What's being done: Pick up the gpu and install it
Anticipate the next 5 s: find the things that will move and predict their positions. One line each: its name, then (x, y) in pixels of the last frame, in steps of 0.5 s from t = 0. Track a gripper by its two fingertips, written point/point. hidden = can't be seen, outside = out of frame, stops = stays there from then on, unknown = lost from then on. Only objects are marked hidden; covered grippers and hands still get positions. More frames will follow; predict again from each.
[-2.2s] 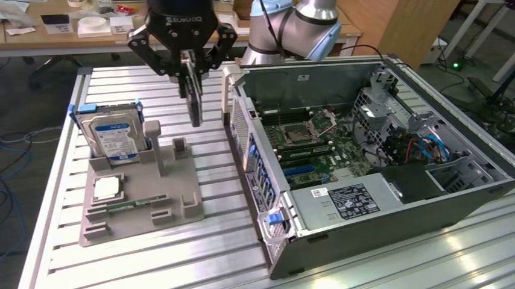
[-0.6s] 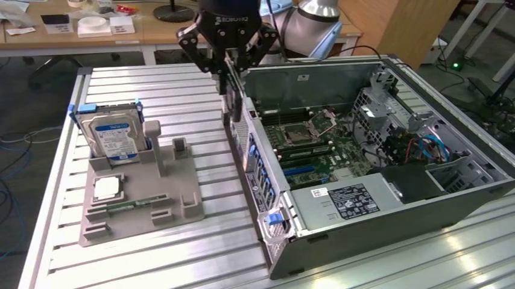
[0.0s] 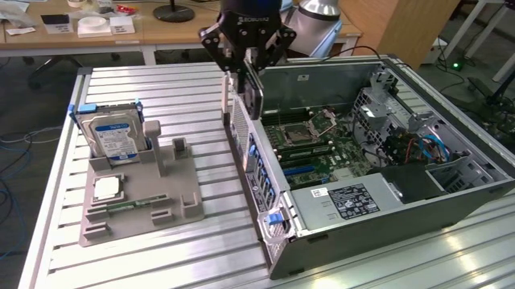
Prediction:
graphics card: (250, 86) (265, 85) (279, 84) (292, 83) (297, 83) (302, 83) (305, 83) (306, 83) (308, 83) (311, 83) (314, 83)
gripper: (250, 89)/(239, 90) (264, 88)/(253, 89) (277, 87)/(267, 88) (290, 86)/(279, 87) (301, 85)/(291, 87) (302, 85)/(292, 86) (302, 85)/(292, 86) (303, 87)/(293, 88) (304, 87)/(294, 88) (308, 87)/(299, 89) (310, 88)/(301, 89)

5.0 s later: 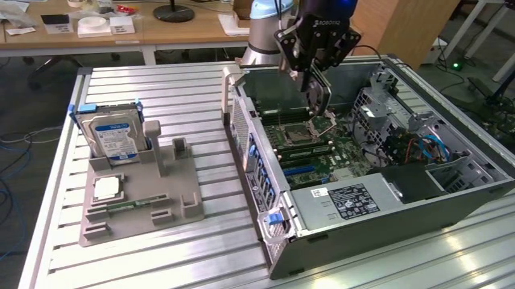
graphics card: (314, 83) (320, 83) (327, 82) (336, 81) (345, 80) (351, 80) (355, 80) stops
gripper: (310, 88)/(301, 89) (316, 87)/(306, 88) (323, 86)/(313, 87) (332, 86)/(323, 87) (342, 85)/(333, 86) (351, 85)/(342, 86) (356, 85)/(347, 85) stops

